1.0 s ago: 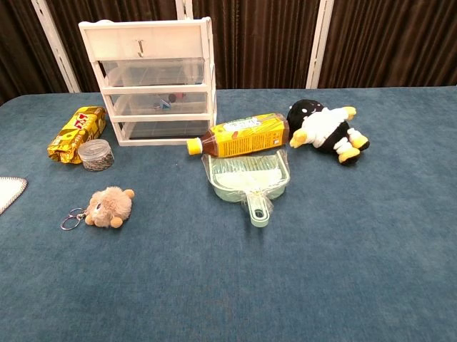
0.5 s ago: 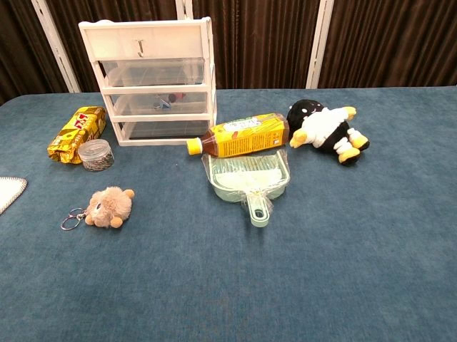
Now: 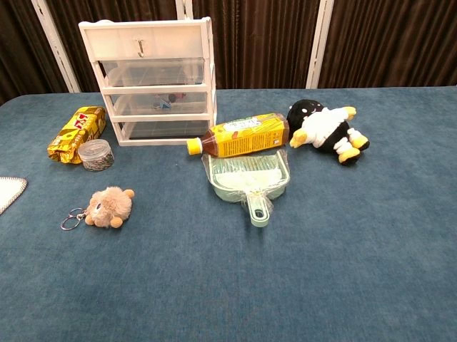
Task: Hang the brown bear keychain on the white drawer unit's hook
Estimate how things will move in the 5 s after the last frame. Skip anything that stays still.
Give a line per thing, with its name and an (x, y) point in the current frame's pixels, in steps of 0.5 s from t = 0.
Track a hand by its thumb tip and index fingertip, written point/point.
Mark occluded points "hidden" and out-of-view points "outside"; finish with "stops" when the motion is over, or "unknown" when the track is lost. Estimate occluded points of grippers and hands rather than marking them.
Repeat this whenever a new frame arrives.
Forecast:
brown bear keychain: (106, 209) (106, 209) (106, 209) (106, 209) (106, 209) (106, 209) (106, 209) (112, 204) (126, 153) (135, 100) (144, 95)
left robot hand: outside outside outside (53, 206)/(55, 193) (70, 216)/(69, 206) (75, 221)/(73, 215) (77, 222)/(73, 216) (84, 190)/(80, 185) (106, 131)/(103, 125) (125, 76)/(121, 70) (132, 68)/(129, 62)

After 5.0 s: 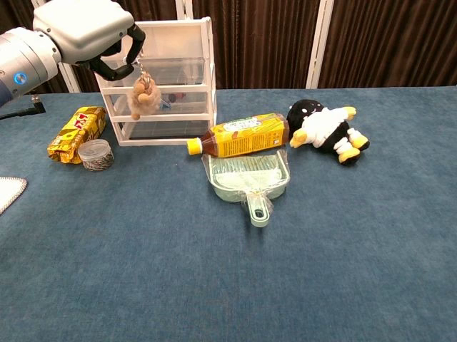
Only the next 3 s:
brown bear keychain: (144, 95) (149, 86) (151, 92) (156, 95) (157, 98) (153, 102) (149, 105)
left robot hand: (132, 68)/(129, 62) (137, 55)/(134, 49) (138, 61)/(135, 55) (143, 64)/(140, 58) (141, 71)/(140, 63) (141, 69)/(147, 42) (144, 58)/(156, 8)

